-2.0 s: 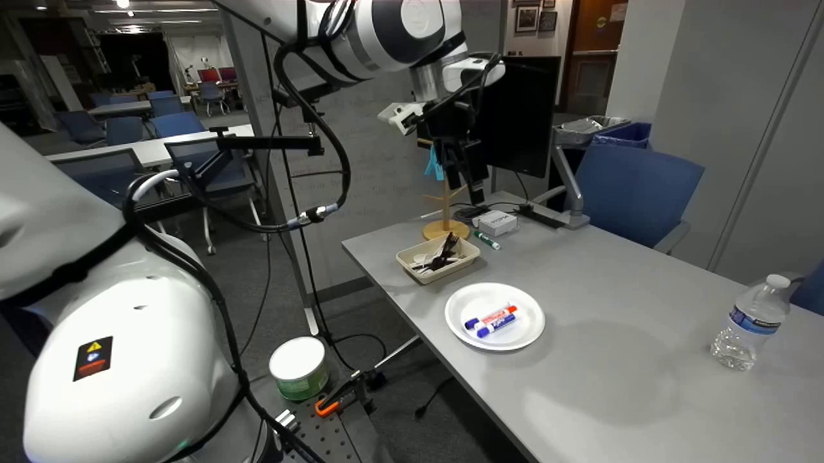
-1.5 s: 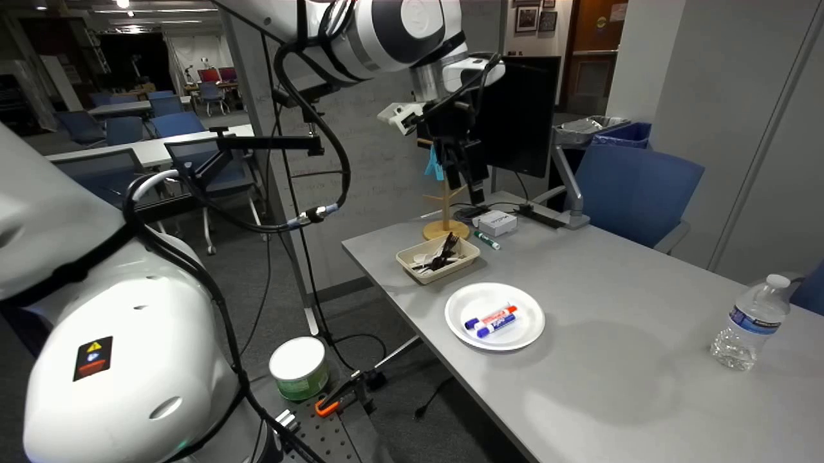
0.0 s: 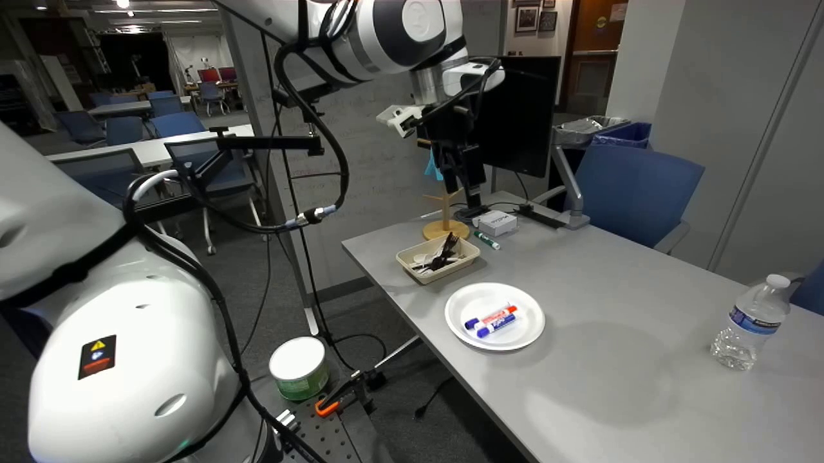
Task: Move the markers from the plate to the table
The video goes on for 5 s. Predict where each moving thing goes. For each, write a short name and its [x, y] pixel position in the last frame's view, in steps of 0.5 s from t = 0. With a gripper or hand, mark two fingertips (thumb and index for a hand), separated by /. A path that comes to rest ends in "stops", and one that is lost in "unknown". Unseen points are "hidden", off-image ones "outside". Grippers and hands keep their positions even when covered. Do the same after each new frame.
gripper: [476, 205]/[455, 192] [476, 206]/[455, 192] [487, 260]/[462, 240] [487, 264]/[462, 244] [475, 275]/[447, 259] [471, 289]/[443, 275] [475, 300]/[448, 286] [476, 300]/[449, 286] [493, 299]/[465, 285] [497, 306]/[468, 291] [504, 314]/[474, 300]

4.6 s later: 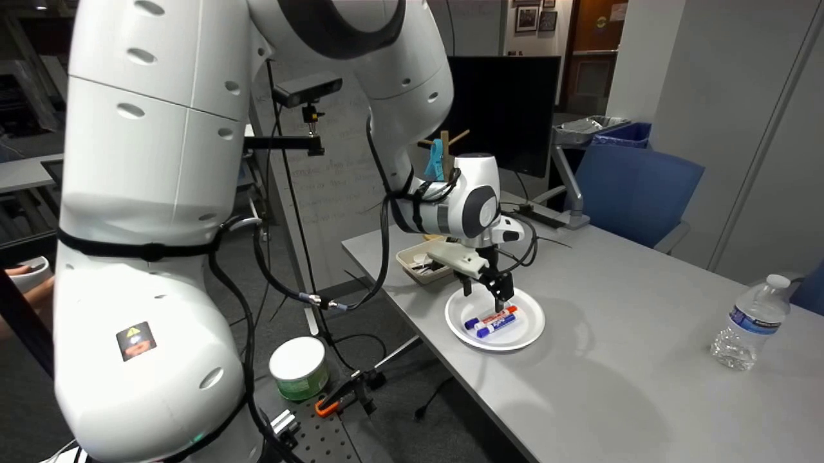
red marker: [498, 315] [498, 315] [498, 315] [502, 313] [504, 306] [516, 294] [545, 289] [572, 297] [581, 307] [588, 325] [592, 337]
white marker with purple cap: [487, 316] [487, 316] [487, 316] [494, 315] [494, 310] [506, 302] [533, 302] [558, 313] [566, 322] [572, 340] [574, 352]
blue marker: [497, 325] [497, 325] [497, 325] [495, 319] [495, 315] [507, 308] [534, 309] [559, 320] [567, 330] [574, 346] [578, 360]
operator's hand: [28, 269]/[50, 291] [34, 283]/[53, 302] [26, 298]/[51, 313] [26, 297]/[51, 310] outside outside outside outside outside outside outside
gripper: [498, 309]/[469, 294] [505, 316]/[475, 302] [508, 325]/[480, 310] [503, 326]/[487, 316] [500, 322]/[493, 317] [509, 308]/[501, 303] [543, 314]/[535, 308] [573, 328]/[564, 321] [574, 331]/[565, 324] [582, 356]/[573, 349] [586, 366]/[577, 358]

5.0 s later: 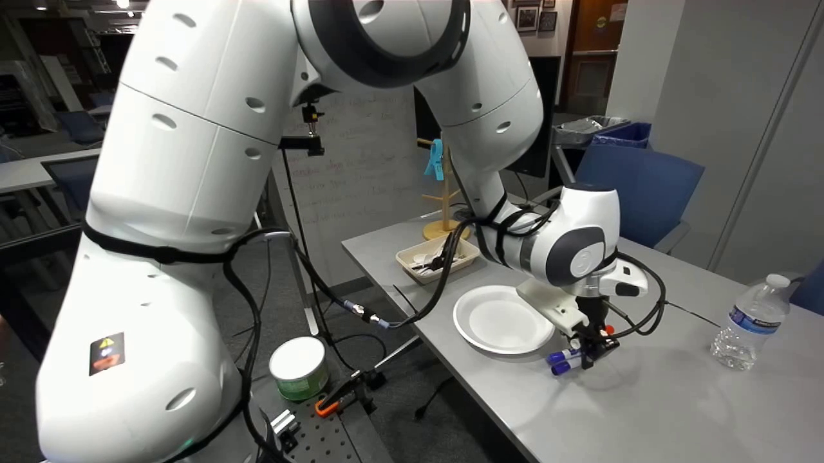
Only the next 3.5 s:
red marker: [592, 337] [591, 345] [587, 351] stops
white marker with purple cap: [574, 352] [571, 357] [571, 364] stops
blue marker: [578, 360] [575, 365] [576, 373] [585, 386] stops
gripper: [586, 366]/[577, 358] [580, 374]/[571, 364] [579, 385]/[564, 366] [584, 391]/[557, 358] [586, 393]/[558, 359] [596, 376]/[567, 343] [591, 339]/[559, 309] [573, 309]/[539, 280]

